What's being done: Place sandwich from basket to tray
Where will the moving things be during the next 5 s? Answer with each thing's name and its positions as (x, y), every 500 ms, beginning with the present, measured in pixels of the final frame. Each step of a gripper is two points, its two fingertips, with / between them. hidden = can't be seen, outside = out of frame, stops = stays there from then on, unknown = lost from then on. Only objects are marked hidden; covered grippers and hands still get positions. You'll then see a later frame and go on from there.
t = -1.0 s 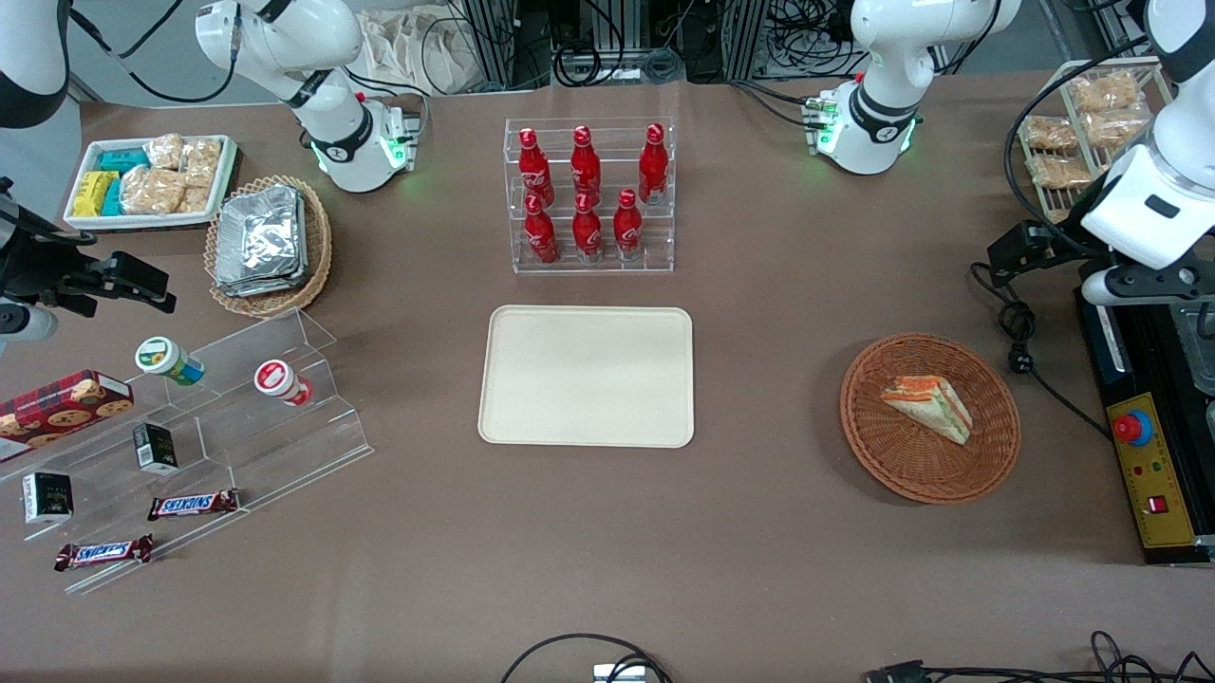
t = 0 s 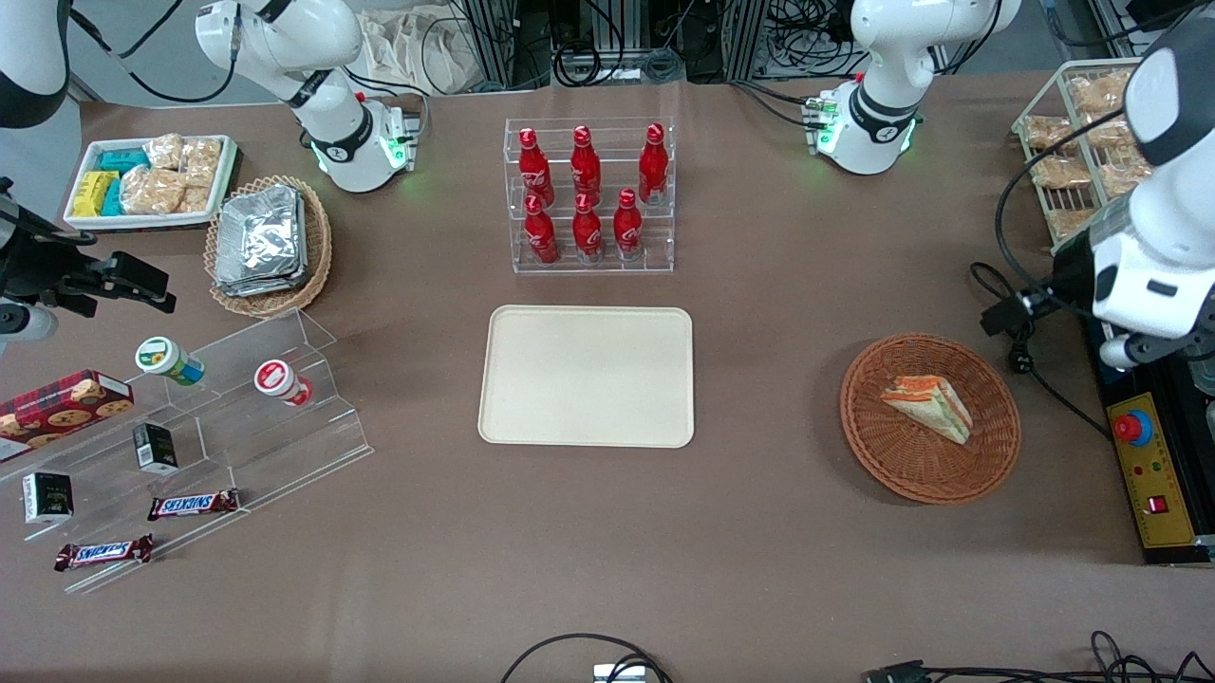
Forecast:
triangular sandwich: (928, 404) (928, 404) (928, 404) (928, 404) (930, 399) (910, 383) (811, 380) (686, 371) (662, 373) stops
gripper: (989, 327)/(1051, 298) (974, 382)/(1010, 338) (938, 403)/(963, 360) (921, 409)/(943, 370) (924, 398)/(933, 385) (923, 375)/(933, 368) (798, 343)/(811, 340) (674, 341)/(685, 341) (658, 348)/(668, 349) (652, 351)/(667, 352) (641, 364)/(693, 352)

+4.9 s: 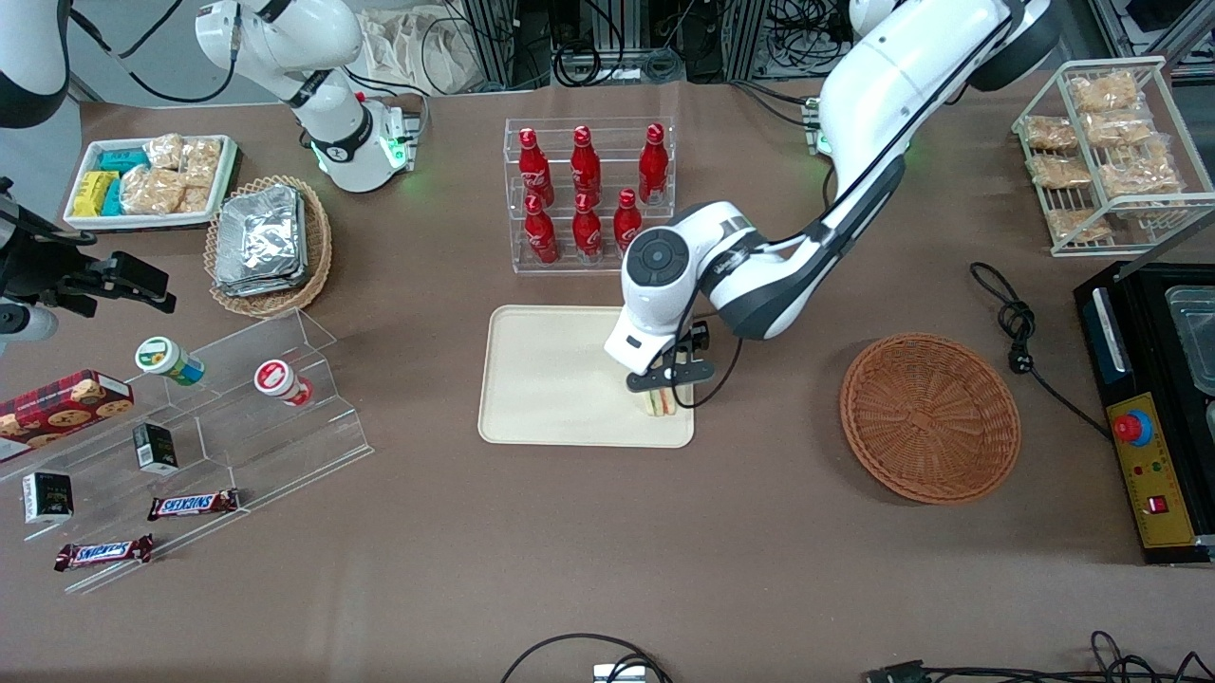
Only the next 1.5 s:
gripper: (639, 362)/(685, 354) (715, 347)/(776, 331) (866, 330)/(937, 322) (966, 296)/(1043, 296)

